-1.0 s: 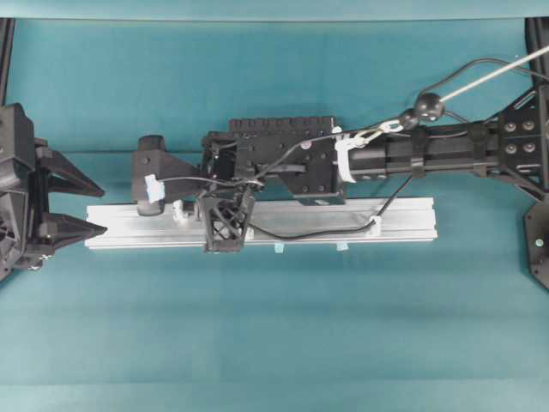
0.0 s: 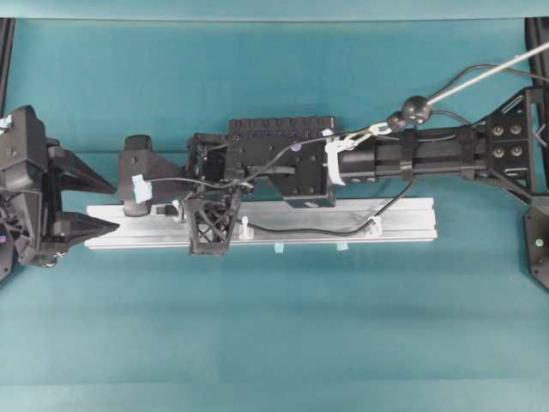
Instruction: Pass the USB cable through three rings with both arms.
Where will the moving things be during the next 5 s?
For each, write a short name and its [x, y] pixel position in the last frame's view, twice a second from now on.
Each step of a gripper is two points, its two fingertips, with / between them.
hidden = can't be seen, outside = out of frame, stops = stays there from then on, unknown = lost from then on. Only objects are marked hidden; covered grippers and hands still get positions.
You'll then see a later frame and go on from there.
robot's left gripper: [114, 186]/[118, 229] [114, 187]/[119, 230] [123, 196]/[127, 238] [153, 190]/[158, 231] [155, 190]/[159, 228] [162, 195]/[166, 231] [168, 206]/[169, 219] [167, 205]/[168, 218] [162, 204]/[163, 217] [140, 203]/[142, 216] [134, 194]/[135, 208]
robot's right gripper: [185, 211]/[185, 208] [178, 214]/[178, 211] [179, 214]/[179, 211] [179, 214]/[179, 211] [178, 214]/[179, 211] [178, 215]/[178, 212] [178, 215]/[178, 212] [179, 222]/[179, 206] [194, 235]/[194, 183] [210, 233]/[210, 180] [230, 229]/[236, 174]

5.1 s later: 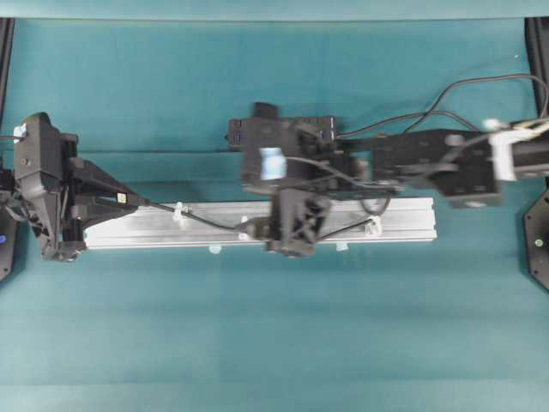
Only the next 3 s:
robot's right gripper: [237, 228]/[244, 172] [270, 223]/[275, 173] [311, 222]/[314, 171] [352, 234]/[352, 184] [371, 234]/[370, 183] [380, 235]/[379, 184] [391, 236]/[389, 185]

